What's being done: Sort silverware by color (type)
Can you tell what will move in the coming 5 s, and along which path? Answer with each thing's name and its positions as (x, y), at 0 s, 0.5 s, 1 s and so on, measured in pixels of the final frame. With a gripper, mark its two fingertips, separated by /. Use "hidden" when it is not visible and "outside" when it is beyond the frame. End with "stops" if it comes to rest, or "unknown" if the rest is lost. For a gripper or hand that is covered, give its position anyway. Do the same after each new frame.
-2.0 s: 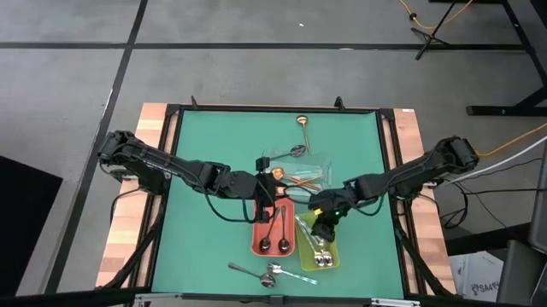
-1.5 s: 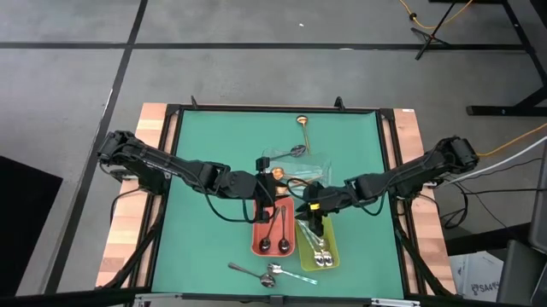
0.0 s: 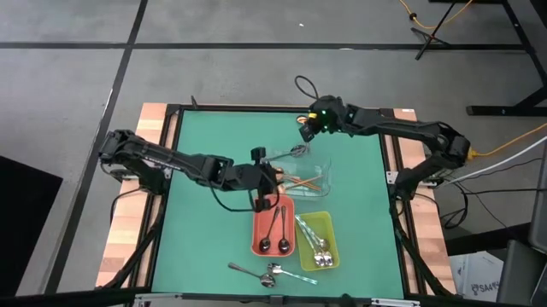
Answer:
gold spoon: (305, 134) (305, 134) (305, 134) hidden hidden (302, 134) (301, 133) (296, 133) (288, 132) (286, 151) (291, 176)
robot's left gripper: (283, 174)/(284, 181) (284, 170)/(285, 177) (284, 171)/(284, 178) (284, 171)/(284, 178) (283, 171)/(284, 178) (283, 176)/(284, 183) (283, 182)/(283, 189) (282, 190)/(282, 198) (281, 193)/(281, 200) (277, 201)/(277, 208) (276, 207)/(275, 214)
robot's right gripper: (306, 123)/(310, 120) (302, 129)/(307, 126) (303, 133)/(307, 130) (303, 136)/(307, 133) (303, 136)/(307, 133) (303, 136)/(307, 133) (305, 135)/(305, 134) (301, 125)/(301, 125) (289, 123)/(289, 123) (293, 149)/(293, 149) (292, 169)/(292, 169)

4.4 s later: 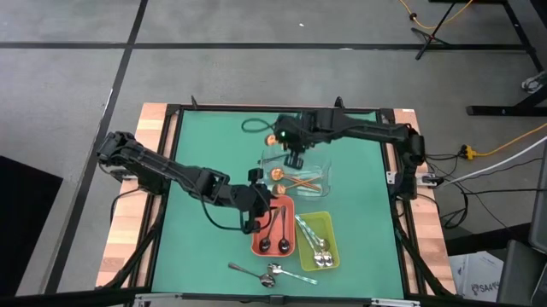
gold spoon: (285, 145) (291, 176) (293, 178) stops
robot's left gripper: (277, 199)/(277, 207) (276, 206)/(275, 214) (276, 207)/(275, 214) (276, 206)/(275, 214) (276, 206)/(275, 214) (276, 206)/(275, 214) (276, 206)/(275, 214) (273, 219)/(272, 226) (260, 246)/(259, 254) (250, 270)/(248, 278) (252, 273)/(250, 280)
robot's right gripper: (292, 143)/(292, 143) (293, 168)/(293, 168) (293, 173)/(293, 173) stops

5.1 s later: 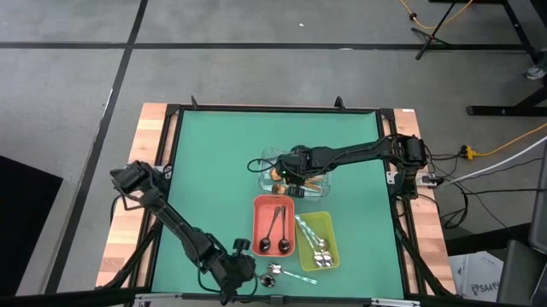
dark metal spoon: (255, 275) (255, 275) (255, 275) (253, 274) (247, 273) (239, 271) (227, 269) stops
robot's left gripper: (252, 272)/(250, 280) (251, 270)/(249, 277) (250, 270)/(249, 274) (247, 269)/(247, 270) (241, 269)/(241, 270) (226, 272)/(226, 273) (210, 271)/(210, 272) (213, 270)/(212, 271) (217, 272)/(216, 277) (220, 272)/(220, 276) (220, 274)/(220, 274)

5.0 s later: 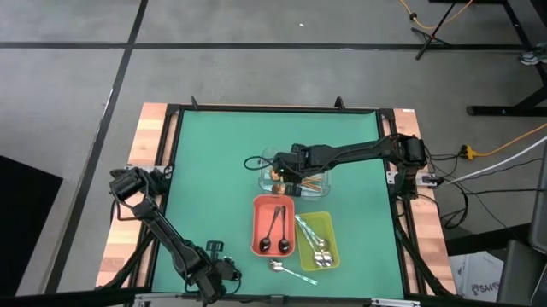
dark metal spoon: (224, 269) (228, 264) (253, 238) (271, 232) (278, 230) (276, 231) (274, 231) (273, 230) stops
robot's left gripper: (220, 274)/(220, 274) (221, 265)/(221, 265) (245, 236)/(245, 236) (273, 218)/(273, 218) (280, 225)/(280, 225) (278, 227)/(278, 227) (273, 227)/(273, 227) (272, 227)/(272, 227) (275, 226)/(272, 228) (277, 223)/(274, 225) (290, 234)/(287, 237)
robot's right gripper: (288, 175)/(289, 170) (293, 174)/(293, 169) (301, 186)/(300, 181) (316, 194)/(315, 188) (327, 200)/(326, 193) (331, 208)/(331, 202) (325, 221)/(325, 214) (323, 226)/(323, 219) (322, 232)/(323, 225) stops

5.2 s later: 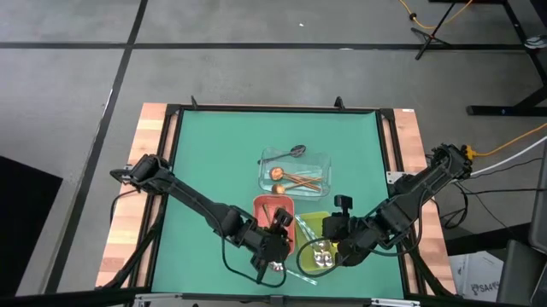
robot's left gripper: (292, 241)/(289, 246) (290, 242)/(289, 246) (293, 236)/(291, 240) (293, 235)/(291, 240) (280, 263)/(278, 268) (270, 277)/(269, 283) stops
robot's right gripper: (323, 233)/(324, 226) (321, 231)/(322, 224) (319, 233)/(319, 226) (313, 246)/(313, 239) (304, 278)/(303, 270) (297, 282)/(298, 275) (304, 290)/(304, 283) (300, 280)/(301, 273) (295, 275)/(297, 269) stops

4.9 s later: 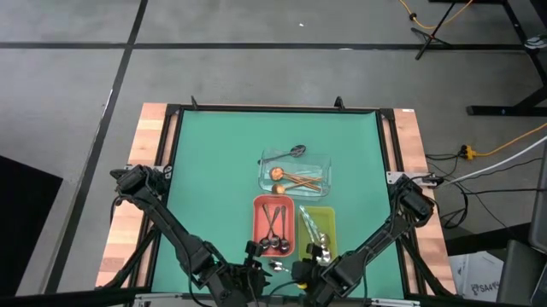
robot's right gripper: (294, 275)/(295, 269) (296, 277)/(298, 271) (301, 279)/(303, 273) (310, 282)/(312, 276) (310, 284)/(312, 278) (311, 287)/(313, 281) stops

